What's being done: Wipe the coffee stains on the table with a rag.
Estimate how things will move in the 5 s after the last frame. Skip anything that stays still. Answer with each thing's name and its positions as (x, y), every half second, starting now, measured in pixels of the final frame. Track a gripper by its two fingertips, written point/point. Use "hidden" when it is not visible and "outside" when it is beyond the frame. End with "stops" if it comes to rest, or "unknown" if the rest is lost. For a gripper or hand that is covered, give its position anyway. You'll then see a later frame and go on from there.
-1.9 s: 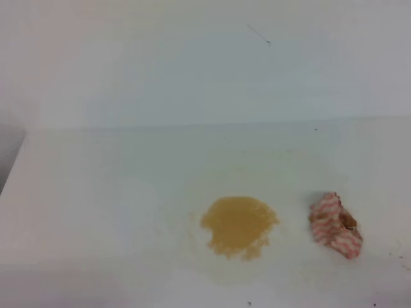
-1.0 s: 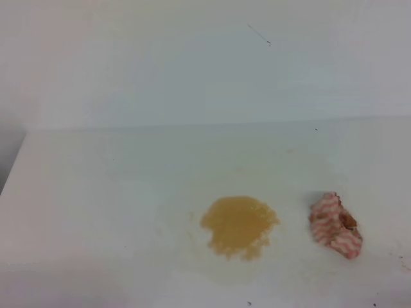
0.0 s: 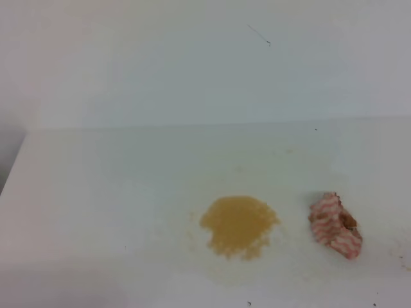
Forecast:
pink and white striped rag: (335, 225) (335, 225) (335, 225) (335, 225) (335, 225) (335, 225) (335, 225) (335, 225) (335, 225) (329, 226) (313, 221)
black robot gripper: outside outside outside outside outside (362, 188)/(357, 161) (341, 187)/(344, 163) (338, 201)/(336, 180) (334, 214)/(328, 197) (324, 226)/(322, 214) (308, 228)/(307, 219)

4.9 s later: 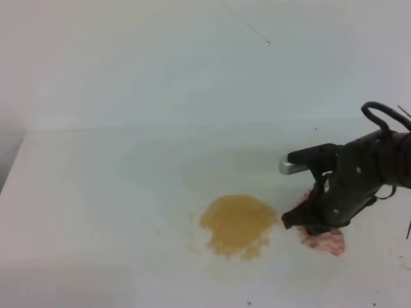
pink and white striped rag: (319, 223) (299, 214) (274, 212) (266, 213) (257, 210) (223, 223) (208, 245) (224, 236) (249, 220) (237, 213) (193, 207)
black robot gripper: (313, 231)/(311, 222) (294, 221)/(293, 212) (269, 220)/(268, 211) (260, 221)/(260, 212) (252, 218)/(252, 209) (221, 233)/(221, 224) (209, 256)/(208, 247) (225, 248)/(223, 239) (248, 229)/(246, 220) (235, 221)/(234, 212) (193, 216)/(192, 208)

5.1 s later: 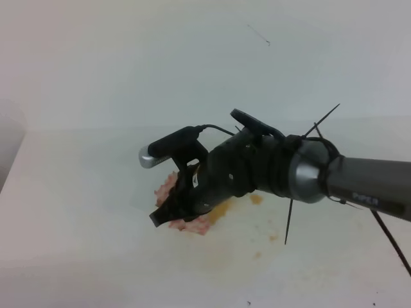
pink and white striped rag: (182, 205) (205, 204) (236, 196) (263, 203) (273, 217) (272, 220) (279, 215) (318, 208) (312, 227) stops
black robot gripper: (184, 216)/(182, 207) (207, 213)/(205, 204) (236, 203)/(234, 195) (262, 211)/(261, 203) (271, 228)/(270, 219) (270, 230)/(269, 221) (277, 225)/(276, 216) (316, 218)/(315, 209) (328, 227)/(352, 204) outside outside

